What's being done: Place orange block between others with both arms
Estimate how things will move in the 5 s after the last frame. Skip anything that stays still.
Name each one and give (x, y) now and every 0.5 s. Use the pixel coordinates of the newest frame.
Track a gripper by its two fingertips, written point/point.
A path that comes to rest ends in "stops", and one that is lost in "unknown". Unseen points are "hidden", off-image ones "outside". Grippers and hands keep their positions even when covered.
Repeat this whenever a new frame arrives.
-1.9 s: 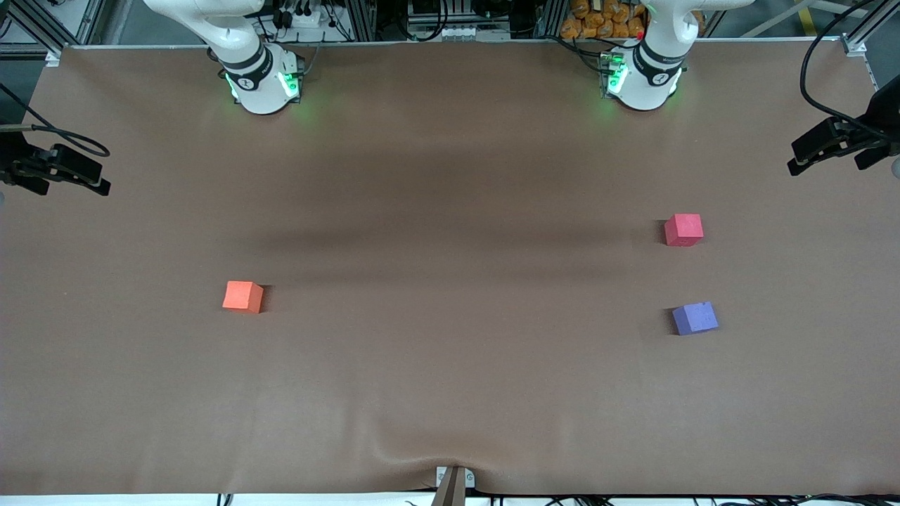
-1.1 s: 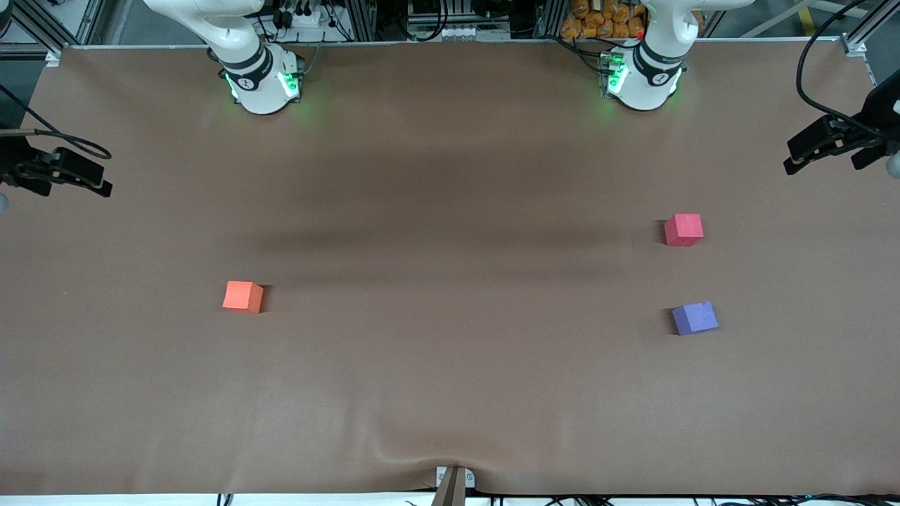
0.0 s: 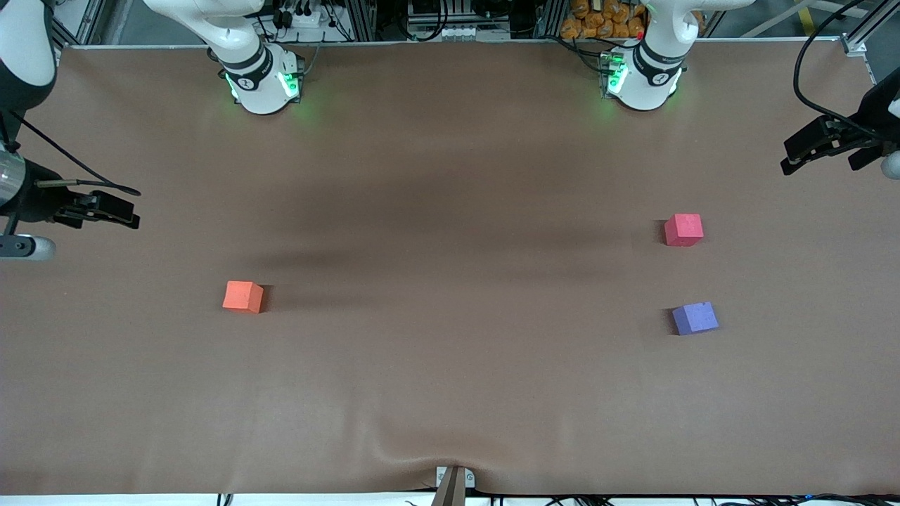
orange block: (243, 297) (243, 297) (243, 297) (243, 297) (243, 297) (244, 297) (247, 298) (260, 300) (333, 284) (414, 265) (458, 253)
robot's right gripper: (83, 223)/(136, 223) (106, 247)/(156, 247) (160, 289)/(202, 290) (197, 302)/(236, 303) (215, 298)/(252, 300) (224, 298)/(261, 299) (235, 298)/(256, 298) (245, 301)/(267, 300) (317, 293)/(340, 289) (410, 275)/(431, 267) (457, 247)/(478, 242)

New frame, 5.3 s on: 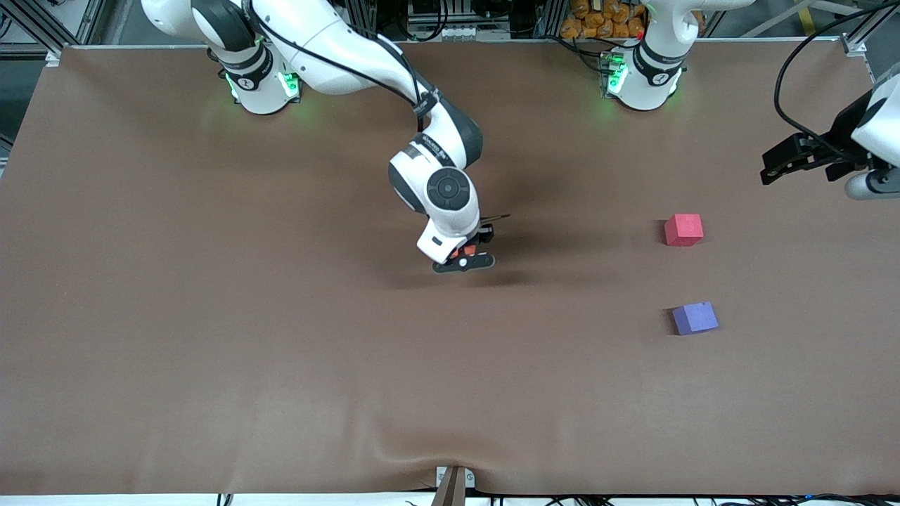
orange block: (463, 252) (456, 261) (453, 261) (453, 261) (453, 261) (453, 261) (453, 261) (453, 261) (453, 261) (453, 262) (475, 271)
robot's left gripper: (766, 180)/(825, 175) (724, 191)/(782, 191) (687, 199)/(743, 199) (640, 199)/(694, 200) (546, 214)/(595, 207) (470, 237)/(513, 229) (440, 261)/(480, 252) (437, 269)/(474, 261) (436, 268)/(473, 260) (436, 267)/(468, 261) (446, 270)/(466, 266)
robot's right gripper: (453, 248)/(474, 245) (445, 261)/(465, 259) (436, 263)/(473, 258) (388, 272)/(430, 272) (255, 292)/(301, 295) (174, 275)/(223, 274) (115, 241)/(167, 239) (88, 195)/(142, 192) (86, 190)/(141, 186) (80, 187)/(135, 183) (65, 185)/(125, 182)

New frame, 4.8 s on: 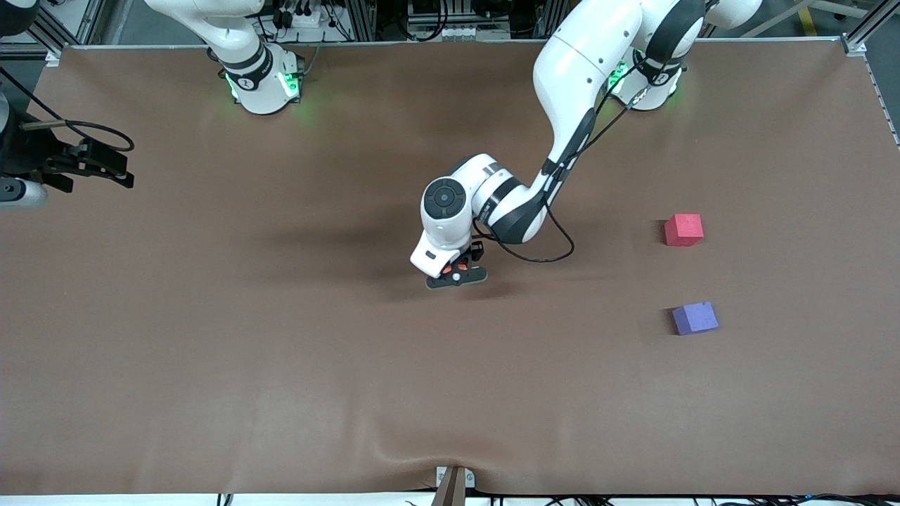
orange block: (453, 263) (510, 284) (571, 280) (633, 276) (694, 271) stops
robot's left gripper: (441, 266)/(462, 263) (485, 285)/(507, 283) (601, 287)/(625, 288) (679, 274)/(702, 279) (688, 271)/(709, 275) (680, 275)/(701, 278) (677, 278)/(697, 279) (677, 278)/(698, 279) (678, 278)/(699, 279) (679, 278)/(700, 279) (674, 278)/(711, 280)
robot's right gripper: (74, 187)/(131, 183) (86, 179)/(150, 177) (85, 190)/(147, 192) (69, 195)/(127, 199) (52, 195)/(112, 196) (39, 182)/(98, 183) (45, 180)/(102, 179) stops

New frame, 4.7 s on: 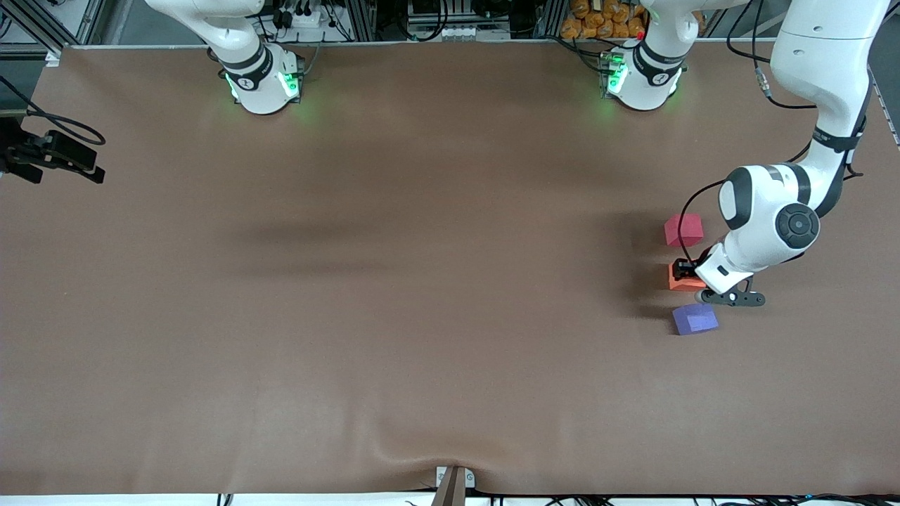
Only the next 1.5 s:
robot's left gripper: (678, 277)/(700, 279) (677, 281)/(714, 283) (704, 273)/(747, 271) (742, 223)/(796, 221)

